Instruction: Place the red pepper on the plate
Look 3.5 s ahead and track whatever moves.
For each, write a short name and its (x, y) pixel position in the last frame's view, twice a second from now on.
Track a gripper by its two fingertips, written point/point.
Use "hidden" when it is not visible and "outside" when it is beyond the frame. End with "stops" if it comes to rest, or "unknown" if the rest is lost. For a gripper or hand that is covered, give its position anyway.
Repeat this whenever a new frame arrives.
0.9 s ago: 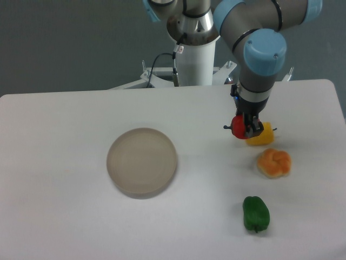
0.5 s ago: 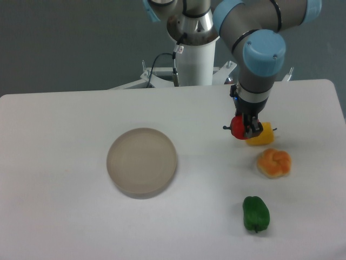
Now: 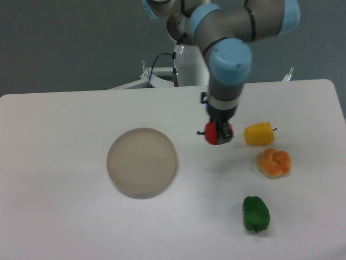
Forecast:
red pepper: (217, 133) (162, 142) (147, 150) (139, 154) stops
gripper: (215, 135)/(213, 129) (167, 144)/(164, 138) (143, 148)/(139, 142) (147, 164)/(133, 140) (171, 166)/(156, 142) (213, 154)/(204, 128) (240, 140)/(231, 113) (239, 136)/(231, 109)

